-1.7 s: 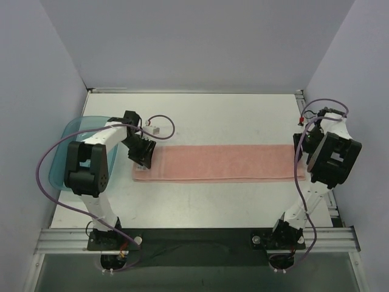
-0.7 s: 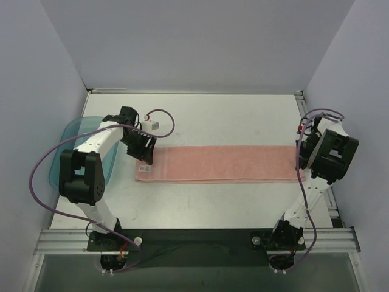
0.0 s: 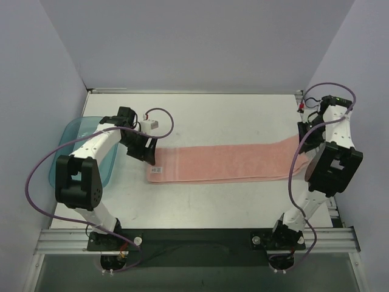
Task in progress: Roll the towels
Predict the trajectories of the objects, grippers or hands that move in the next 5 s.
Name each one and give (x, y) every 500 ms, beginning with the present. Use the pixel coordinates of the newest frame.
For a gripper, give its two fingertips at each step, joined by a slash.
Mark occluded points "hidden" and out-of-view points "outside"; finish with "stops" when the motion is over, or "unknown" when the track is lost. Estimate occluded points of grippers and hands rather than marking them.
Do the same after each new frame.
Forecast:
pink towel: (229, 162) (217, 163) (208, 163) (206, 165) (206, 165) (206, 165) (207, 163) (208, 161) (204, 159) (202, 159) (201, 158)
robot's left gripper: (144, 160)/(155, 164) (147, 164)/(157, 167) (147, 167)/(158, 170) (147, 169)/(158, 171) (149, 158)/(158, 161) (157, 171)/(161, 172) (166, 125)/(175, 129) (178, 146)/(185, 151) (174, 140)/(180, 143) (190, 140)/(195, 145) (196, 157)/(198, 158)
robot's right gripper: (299, 153)/(301, 153) (249, 156)/(250, 155) (226, 162)/(228, 162) (221, 164)/(223, 164) (235, 148)/(241, 148) (246, 163)/(249, 163) (233, 183)/(237, 183) (244, 175)/(248, 175) (222, 191)/(226, 192) (228, 163)/(231, 165) (230, 182)/(232, 183)

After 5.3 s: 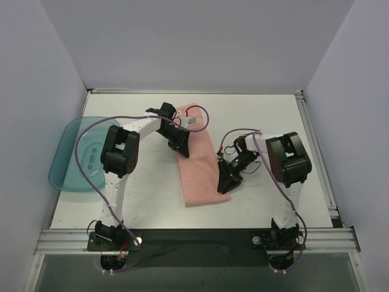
pink towel: (199, 157) (197, 157) (197, 157) (197, 157) (200, 163) (201, 157) (198, 151) (195, 150) (193, 151) (193, 154) (192, 154)
robot's left gripper: (187, 155)/(189, 156) (174, 158)/(179, 169) (191, 189)/(191, 204) (196, 199)/(196, 204) (198, 206)/(198, 208) (199, 176)/(199, 177) (194, 167)/(194, 168) (187, 166)/(190, 168) (165, 150)/(171, 156) (176, 159)/(182, 167) (179, 170)/(179, 170)
robot's right gripper: (218, 191)/(222, 193) (219, 161)/(223, 162) (202, 164)/(206, 166) (203, 165)/(206, 166) (207, 166)/(213, 167) (213, 151)/(223, 153) (214, 153)/(223, 156) (213, 173)/(216, 174) (211, 178)/(213, 179) stops

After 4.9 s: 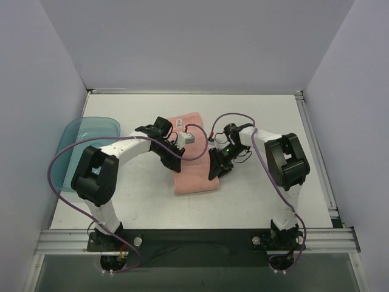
pink towel: (192, 154) (190, 155) (188, 156) (188, 156) (187, 158) (184, 163) (184, 165) (184, 165) (183, 165) (185, 165) (189, 163)
robot's left gripper: (180, 170)/(180, 170) (175, 172)/(177, 173) (178, 160)/(182, 175) (189, 179)/(188, 196) (188, 187)/(188, 190) (185, 195)/(185, 197) (185, 195)/(186, 195) (185, 195)/(185, 196) (185, 194)/(185, 195) (169, 169)/(171, 172) (150, 149)/(155, 159)
robot's right gripper: (209, 179)/(213, 179) (209, 180)/(211, 180) (206, 183)/(209, 183) (205, 183)/(208, 184) (213, 171)/(221, 174) (230, 173)/(239, 166) (220, 196)/(224, 180) (199, 200)/(197, 181) (198, 196)/(197, 192) (199, 197)/(199, 194) (196, 193)/(196, 191)

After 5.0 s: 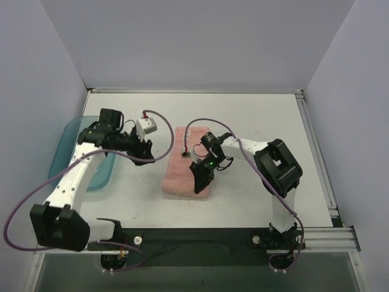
pink towel: (189, 163) (190, 163) (190, 163) (193, 164) (194, 164) (192, 166) (187, 173) (185, 174) (184, 173) (182, 177) (180, 182)
robot's left gripper: (150, 151)/(156, 161) (175, 176)/(174, 194) (184, 178)/(181, 192) (190, 186)/(189, 191) (190, 188)/(189, 191) (189, 189)/(190, 191) (184, 195)/(185, 196) (183, 196)/(184, 196) (178, 191)/(181, 191) (150, 134)/(155, 138) (154, 162)/(159, 176)
robot's right gripper: (195, 193)/(196, 191) (195, 190)/(196, 190) (196, 188)/(197, 189) (205, 175)/(211, 177) (231, 164)/(241, 157) (230, 199)/(236, 180) (206, 199)/(206, 178) (196, 203)/(196, 183) (192, 197)/(192, 192) (189, 199)/(189, 195) (187, 203)/(188, 202)

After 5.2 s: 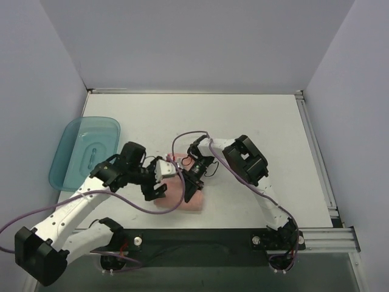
pink towel: (180, 183) (180, 183) (182, 182) (185, 181) (184, 178) (183, 177) (183, 177) (184, 180) (185, 183) (186, 185) (188, 186)
robot's left gripper: (163, 177)/(165, 195) (177, 184)/(176, 202) (182, 196)/(182, 199) (186, 194)/(185, 197) (185, 186)/(185, 187) (184, 184)/(184, 185) (184, 184)/(184, 184) (180, 178)/(182, 179) (147, 132)/(151, 136) (167, 166)/(168, 180) (183, 187)/(181, 194)
robot's right gripper: (186, 203)/(188, 203) (186, 201)/(188, 202) (188, 198)/(191, 200) (212, 155)/(219, 155) (232, 175)/(238, 171) (214, 189)/(218, 171) (196, 198)/(194, 178) (191, 189)/(191, 183) (194, 194)/(194, 190) (194, 194)/(195, 193) (195, 194)/(196, 194)

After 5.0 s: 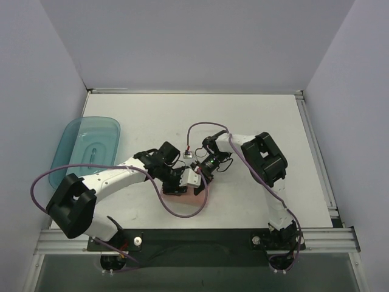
pink towel: (188, 186) (192, 187) (194, 188) (194, 188) (192, 189) (190, 190) (186, 190) (183, 191) stops
robot's left gripper: (183, 185)/(181, 195) (188, 190)/(187, 194) (190, 190)/(190, 192) (187, 187)/(189, 186) (186, 189)/(187, 188) (180, 191)/(184, 189) (156, 144)/(161, 149) (144, 147)/(154, 162) (170, 175)/(169, 197) (183, 177)/(179, 198) (186, 182)/(183, 195)
robot's right gripper: (195, 194)/(196, 194) (202, 157)/(207, 157) (236, 136)/(242, 133) (225, 186)/(228, 170) (202, 197)/(199, 176) (197, 192)/(196, 189) (194, 190)/(194, 186) (190, 191)/(190, 189) (189, 190)/(190, 190) stops

